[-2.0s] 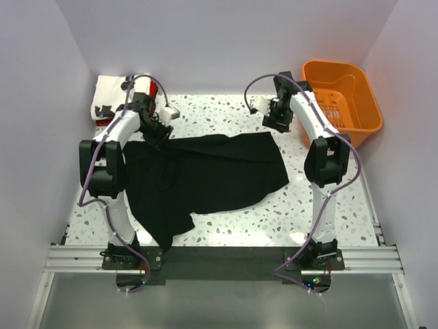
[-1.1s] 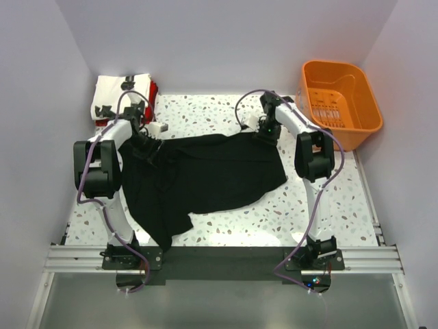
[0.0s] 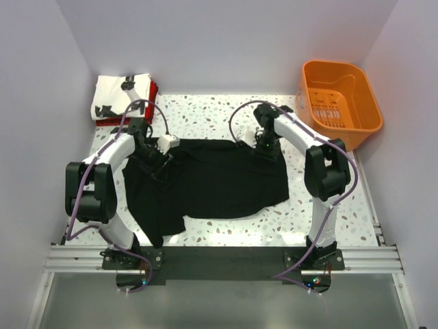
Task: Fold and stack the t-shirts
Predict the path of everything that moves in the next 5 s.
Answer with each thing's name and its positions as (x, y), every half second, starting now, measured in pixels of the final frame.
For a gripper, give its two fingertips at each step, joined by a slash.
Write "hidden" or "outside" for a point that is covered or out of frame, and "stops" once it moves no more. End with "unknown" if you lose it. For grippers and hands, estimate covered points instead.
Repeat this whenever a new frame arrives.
black t-shirt: (198, 182) (198, 182) (198, 182) (198, 182) (198, 182) (198, 181) (199, 177) (202, 168) (202, 164) (202, 168) (202, 173)
robot's left gripper: (160, 174)/(166, 180) (160, 175)/(166, 181) (159, 173)/(166, 179) (162, 174)/(169, 180) (161, 183)/(167, 189) (161, 186)/(162, 187) (148, 131)/(148, 131) (143, 102)/(143, 102) (146, 108)/(146, 108) (144, 121)/(144, 121) (147, 137)/(147, 137)
robot's right gripper: (270, 166)/(272, 159) (272, 176)/(273, 169) (273, 173)/(273, 171) (272, 166)/(272, 166) (272, 163)/(272, 163) (272, 158)/(272, 158) (280, 119)/(280, 119) (276, 104)/(276, 104) (276, 106)/(276, 106) (279, 110)/(279, 110) (284, 121)/(284, 121)

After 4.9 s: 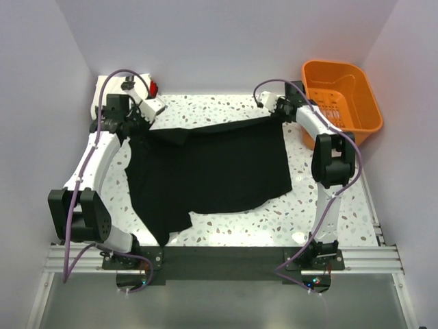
robot's left gripper: (146, 134)/(146, 134) (146, 148)/(146, 148) (146, 160)/(146, 160) (145, 162)/(145, 162) (162, 161)/(164, 165) (179, 165)/(182, 169) (182, 164)/(182, 164) (184, 159)/(185, 161) (181, 164)/(183, 168) (181, 165)/(181, 165) (190, 172)/(190, 172)
robot's right gripper: (284, 115)/(284, 115) (284, 128)/(284, 128) (285, 137)/(285, 137) (285, 140)/(285, 140) (278, 128)/(281, 121) (264, 147)/(267, 144) stops

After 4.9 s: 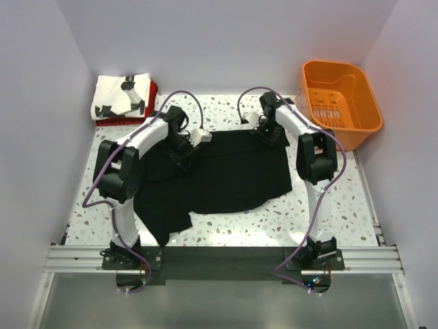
black t-shirt: (202, 176) (202, 177) (202, 178) (204, 177) (205, 175) (203, 171) (201, 167) stops
robot's left gripper: (188, 170)/(188, 170) (186, 164)/(190, 168) (136, 139)/(144, 140) (139, 142)/(146, 142) (140, 139)/(140, 139) (133, 139)/(133, 139) (123, 132)/(134, 133) (144, 180)/(153, 185) (141, 183)/(150, 189) (138, 181)/(139, 181) (133, 177)/(141, 189)
robot's right gripper: (267, 149)/(269, 145) (265, 148)/(268, 144) (261, 145)/(263, 141) (263, 142)/(265, 138) (264, 141)/(266, 137) (262, 138)/(264, 134) (257, 141)/(264, 128) (271, 165)/(276, 155) (268, 170)/(271, 163) (287, 179)/(287, 179) (292, 186)/(294, 175)

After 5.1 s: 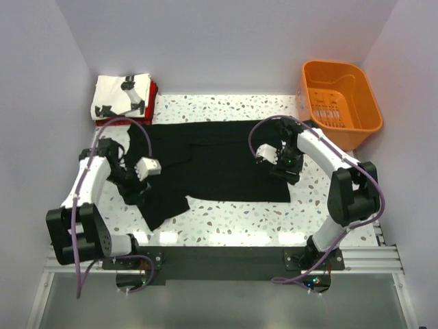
black t-shirt: (203, 165) (203, 165) (203, 165) (203, 164) (205, 163) (207, 166) (209, 164) (209, 160) (208, 158) stops
robot's left gripper: (138, 190)/(143, 204) (151, 214)/(149, 230) (151, 217)/(151, 217) (152, 218)/(152, 218) (150, 212)/(150, 212) (145, 196)/(145, 196) (142, 180)/(142, 180) (142, 151)/(142, 151) (144, 146)/(144, 146) (146, 142)/(146, 142) (141, 141)/(144, 147)
robot's right gripper: (292, 184)/(293, 173) (287, 199)/(290, 189) (288, 196)/(290, 184) (286, 202)/(286, 194) (284, 201)/(284, 195) (288, 198)/(288, 198) (292, 195)/(292, 195) (285, 163)/(285, 163) (282, 154)/(282, 154) (283, 150)/(283, 150) (283, 146)/(285, 138)

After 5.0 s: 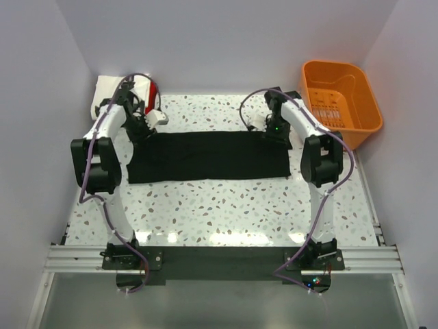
robot's left gripper: (143, 141)/(146, 147) (122, 164)/(130, 169) (125, 174)/(135, 178) (126, 175)/(136, 178) (130, 175)/(137, 176) (127, 165)/(137, 168) (130, 167)/(136, 168) (134, 170)/(134, 170) (132, 171)/(132, 171) (133, 183)/(133, 183) (128, 161)/(136, 165)
robot's right gripper: (283, 147)/(284, 139) (287, 165)/(293, 160) (284, 168)/(291, 166) (285, 170)/(288, 170) (287, 170)/(287, 170) (287, 171)/(288, 170) (288, 170)/(288, 170) (288, 170)/(288, 170) (292, 171)/(292, 171) (292, 175)/(292, 175) (281, 150)/(285, 147)

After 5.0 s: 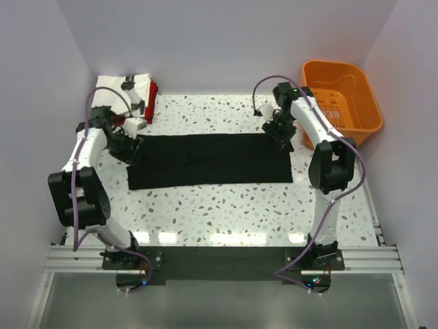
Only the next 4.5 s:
black t-shirt: (211, 160) (211, 160) (224, 165) (229, 157) (227, 159) (206, 170) (205, 170) (205, 168) (204, 160) (204, 160)
robot's left gripper: (131, 159)/(139, 164) (146, 173)/(153, 176) (162, 143)/(167, 146) (167, 107)/(178, 114) (155, 123)/(168, 129) (159, 136)/(169, 140) (179, 144)/(185, 145) (181, 137)/(185, 139) (182, 128)/(190, 131) (159, 89)/(177, 106)
robot's right gripper: (278, 150)/(282, 146) (274, 159)/(277, 156) (283, 199)/(285, 195) (281, 188)/(281, 186) (272, 203)/(272, 202) (213, 223)/(213, 220) (226, 152)/(227, 151) (223, 137)/(223, 136) (229, 126)/(231, 124) (222, 110)/(239, 93)

